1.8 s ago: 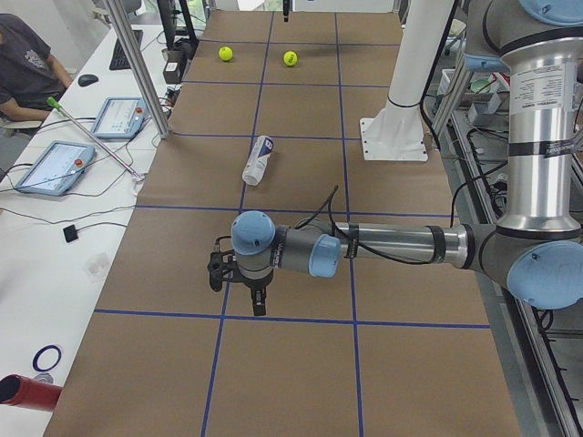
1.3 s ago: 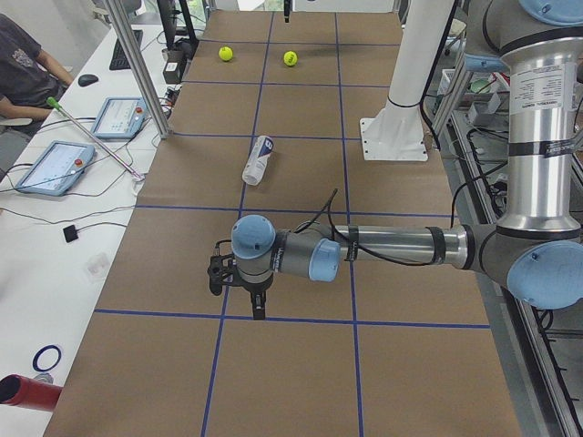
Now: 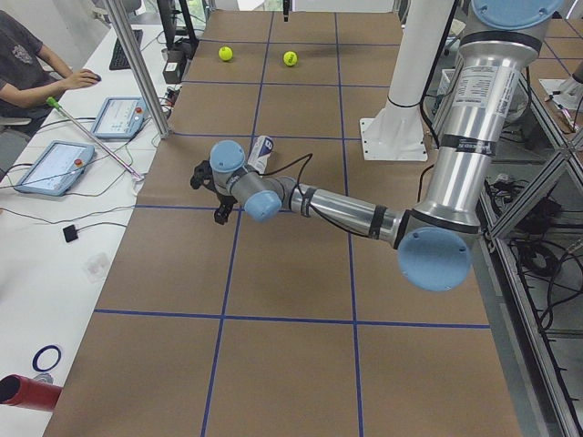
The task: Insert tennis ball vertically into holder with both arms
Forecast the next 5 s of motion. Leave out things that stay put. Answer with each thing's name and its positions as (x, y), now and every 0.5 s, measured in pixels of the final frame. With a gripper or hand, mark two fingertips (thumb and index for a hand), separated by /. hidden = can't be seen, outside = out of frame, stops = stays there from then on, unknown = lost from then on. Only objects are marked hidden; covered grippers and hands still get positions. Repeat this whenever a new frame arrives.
clear tennis ball can: (258, 160) (258, 160) (258, 160) (258, 160) (258, 160) (258, 160) (259, 160) (260, 159) (257, 155) (255, 150) (254, 133)
human hand on the left: (91, 73)/(101, 77) (91, 73)/(101, 77) (91, 73)/(101, 77) (91, 73)/(101, 77) (91, 73)/(101, 77) (91, 73)/(101, 77) (91, 73)/(101, 77) (91, 73)/(101, 77) (91, 73)/(101, 78) (92, 74)/(102, 78) (76, 72)/(84, 78)
human hand on the right: outside outside outside outside (117, 46)/(121, 39) (117, 46)/(121, 39) (117, 46)/(121, 39) (117, 46)/(121, 39) outside outside (70, 72)/(76, 76)
robot's left gripper: (225, 218)/(238, 198) (234, 153)/(251, 138) (244, 132)/(263, 125) (255, 131)/(275, 132) (259, 135)/(279, 140) (257, 135)/(276, 141) (257, 140)/(277, 146) (257, 141)/(276, 147) (256, 143)/(274, 149) (253, 134)/(269, 140) (246, 110)/(262, 113)

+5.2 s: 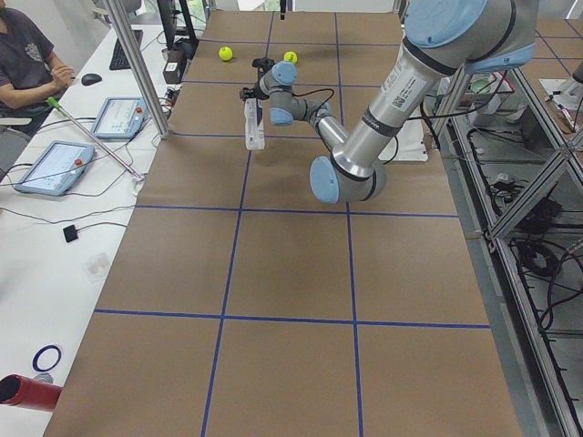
clear tennis ball can: (254, 123) (259, 112) (265, 101) (266, 99) (267, 100) (268, 101) (268, 101) (269, 102) (271, 106) (273, 109) (274, 111)
yellow tennis ball: (290, 58) (290, 58) (290, 58) (290, 58) (290, 58) (290, 58) (290, 58) (289, 58) (284, 58) (280, 57) (278, 57)
robot's left gripper: (244, 99)/(260, 99) (244, 87)/(260, 83) (254, 79)/(269, 73) (255, 82)/(269, 74) (257, 83)/(271, 75) (258, 83)/(272, 75) (258, 83)/(272, 76) (259, 84)/(272, 77) (261, 89)/(275, 81) (263, 93)/(276, 85) (264, 95)/(277, 87)
robot's right gripper: (282, 21)/(282, 13) (283, 21)/(283, 14) (287, 33)/(286, 27) (293, 41)/(291, 33) (292, 50)/(289, 42) (291, 59)/(287, 51) (292, 62)/(288, 53) (292, 63)/(289, 57) (291, 63)/(288, 57) (281, 62)/(279, 57) (275, 54)/(274, 49)

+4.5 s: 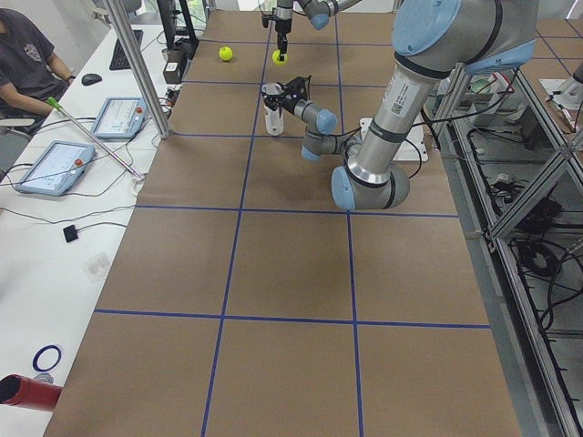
yellow tennis ball: (280, 57) (278, 57) (275, 57) (274, 60) (273, 69) (274, 76) (275, 83) (275, 89) stops
robot's right gripper: (281, 62)/(279, 57) (275, 54)/(274, 49) (275, 58)/(275, 53) (274, 64)/(276, 60) (273, 74)/(275, 69) (275, 81)/(277, 76) (274, 86)/(276, 80) (274, 87)/(277, 80) (274, 86)/(277, 78) (274, 85)/(277, 77) (261, 69)/(265, 61)

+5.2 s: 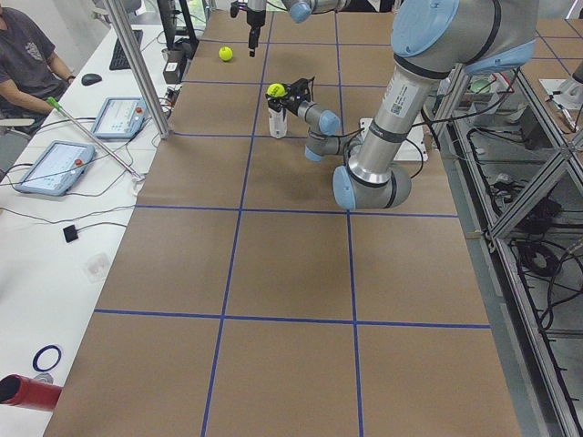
yellow tennis ball: (226, 54) (226, 54) (226, 54) (226, 54) (226, 54) (225, 53) (224, 52) (227, 50) (242, 45) (258, 54) (268, 62)
robot's right gripper: (252, 58)/(255, 49) (227, 47)/(232, 37) (221, 50)/(225, 40) (222, 56)/(226, 45) (224, 58)/(228, 47) (224, 59)/(228, 48) (223, 59)/(226, 51) (225, 52)/(229, 45) (241, 47)/(246, 42) (259, 56)/(264, 52) (270, 67)/(274, 64)

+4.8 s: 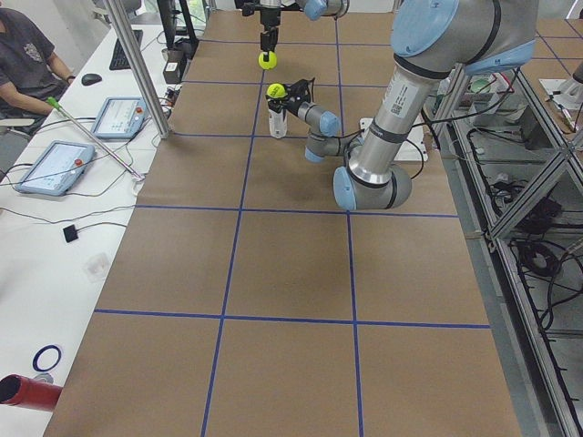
yellow tennis ball: (276, 92) (276, 104) (277, 117) (277, 129) stops
yellow tennis ball: (267, 60) (270, 66) (273, 72) (276, 78) (276, 90) (276, 102) (276, 115) stops
robot's left gripper: (267, 96)/(282, 86) (267, 96)/(282, 87) (267, 96)/(282, 86) (267, 95)/(283, 86) (267, 95)/(283, 86) (267, 96)/(283, 86) (267, 96)/(283, 86) (267, 92)/(283, 82) (269, 92)/(286, 81) (259, 122)/(277, 110) (229, 161)/(245, 146)
robot's right gripper: (266, 62)/(271, 59) (273, 73)/(277, 69) (275, 79)/(279, 74) (275, 81)/(279, 76) (274, 83)/(278, 78) (273, 86)/(277, 81) (272, 87)/(278, 79) (272, 86)/(278, 78) (268, 72)/(274, 65) (261, 48)/(265, 41) (263, 35)/(265, 25)

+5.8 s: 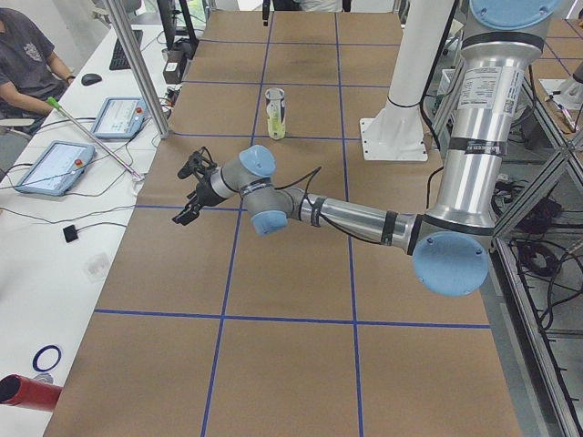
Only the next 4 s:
robot's left gripper: (175, 221)/(189, 200) (184, 244)/(193, 219) (201, 258)/(205, 231) (213, 273)/(218, 244) (217, 277)/(221, 248) (224, 278)/(227, 248) (233, 285)/(235, 255) (233, 285)/(235, 255) (230, 291)/(232, 261)
robot's right gripper: (266, 27)/(267, 17) (268, 24)/(269, 14) (271, 20)/(271, 12) (274, 20)/(274, 13) (276, 19)/(276, 12) stops

